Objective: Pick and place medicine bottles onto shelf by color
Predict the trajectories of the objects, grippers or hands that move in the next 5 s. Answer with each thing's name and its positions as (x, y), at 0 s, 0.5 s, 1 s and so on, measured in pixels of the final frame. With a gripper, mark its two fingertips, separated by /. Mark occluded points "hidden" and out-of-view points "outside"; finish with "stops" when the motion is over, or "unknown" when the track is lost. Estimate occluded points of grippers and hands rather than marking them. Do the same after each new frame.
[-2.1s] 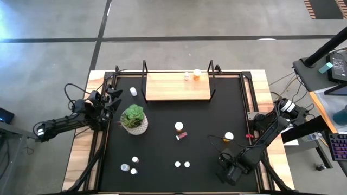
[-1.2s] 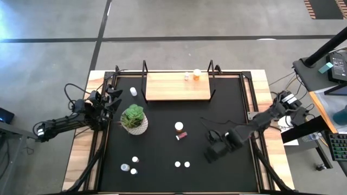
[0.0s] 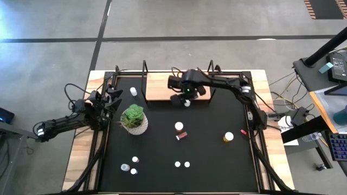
right gripper: (184, 100)/(190, 101) (181, 94)/(187, 95) (178, 88)/(184, 89) (176, 83)/(182, 84) (176, 83)/(182, 84) (176, 83)/(182, 84) (175, 81)/(181, 83) (175, 81)/(181, 83) (174, 80)/(180, 82) (174, 78)/(179, 80) (174, 76)/(180, 78)

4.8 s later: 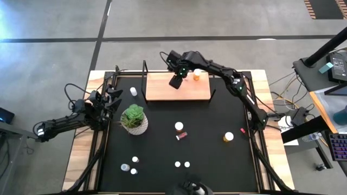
right gripper: (175, 76)/(180, 79) (174, 76)/(179, 78) (173, 75)/(179, 77) (172, 75)/(180, 78) (173, 73)/(182, 77) (181, 70)/(190, 76) (195, 89)/(202, 96) (208, 106)/(214, 114) (221, 124)/(226, 133) (225, 132)/(229, 141) (225, 133)/(229, 141)

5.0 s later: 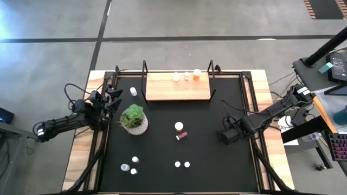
right gripper: (225, 133)/(229, 141) (225, 134)/(229, 141) (223, 133)/(226, 140) (215, 128)/(218, 135) (202, 119)/(206, 125) (197, 103)/(203, 107) (195, 92)/(202, 94) (195, 86)/(202, 88) (195, 83)/(202, 85) (193, 82)/(201, 84) (193, 81)/(202, 84)

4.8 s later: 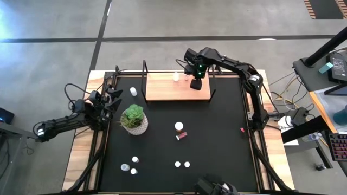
left gripper: (123, 90)/(121, 99) (123, 90)/(121, 99) (123, 90)/(121, 99) (123, 90)/(121, 99) (123, 90)/(121, 99) (123, 90)/(121, 99) (123, 90)/(121, 99) (120, 87)/(119, 97) (118, 85)/(117, 95) (123, 81)/(125, 89) (128, 78)/(133, 83)
right gripper: (193, 82)/(201, 84) (193, 78)/(202, 83) (198, 71)/(207, 78) (205, 71)/(213, 68) (214, 73)/(224, 63) (216, 73)/(227, 64) (214, 73)/(225, 66) (213, 76)/(221, 68) (211, 79)/(216, 70) (212, 80)/(216, 72) (213, 82)/(216, 73)

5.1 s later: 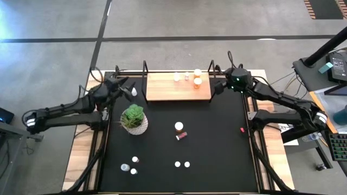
left gripper: (128, 77)/(135, 82) (132, 79)/(136, 86) (133, 81)/(135, 89) (133, 83)/(135, 92) (132, 86)/(134, 94) (132, 87)/(134, 94) (134, 87)/(135, 92) (134, 82)/(135, 88) (134, 83)/(135, 89) stops
right gripper: (213, 82)/(216, 73) (216, 80)/(222, 71) (218, 75)/(227, 67) (220, 72)/(230, 67) (222, 77)/(232, 70) (221, 84)/(231, 77) stops

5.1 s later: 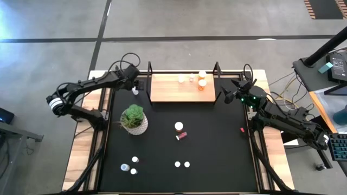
white medicine bottle: (135, 90) (135, 90) (135, 90) hidden (151, 63) (162, 75) hidden hidden hidden hidden hidden
left gripper: (135, 84)/(133, 91) (136, 86)/(133, 91) (136, 84)/(133, 88) (139, 75)/(139, 80) (149, 62)/(150, 67) (167, 74)/(166, 79) (178, 80)/(176, 85) (183, 82)/(180, 87) stops

